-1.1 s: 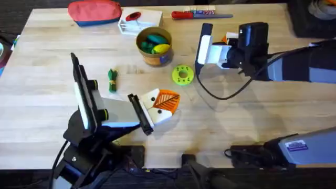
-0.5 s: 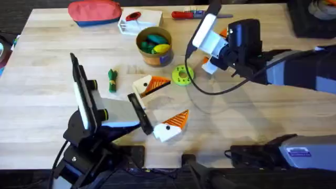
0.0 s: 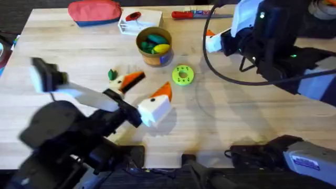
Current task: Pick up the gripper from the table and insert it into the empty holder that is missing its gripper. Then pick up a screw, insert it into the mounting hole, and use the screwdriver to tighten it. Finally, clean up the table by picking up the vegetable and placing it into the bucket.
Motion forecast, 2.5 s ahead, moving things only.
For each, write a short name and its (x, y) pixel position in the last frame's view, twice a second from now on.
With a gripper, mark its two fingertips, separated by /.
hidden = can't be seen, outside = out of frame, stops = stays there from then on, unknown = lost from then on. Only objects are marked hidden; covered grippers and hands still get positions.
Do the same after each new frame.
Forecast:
green toy vegetable bundle: (112, 81) hidden (112, 81) (112, 81) (112, 84) (118, 49)
left gripper: (144, 74)/(169, 82) (134, 59)/(160, 61) (107, 67)/(136, 64) (99, 84)/(124, 77) (107, 90)/(118, 87) (115, 54)/(122, 54)
right gripper: (207, 30)/(234, 20) (201, 54)/(226, 41) (198, 65)/(223, 49) stops

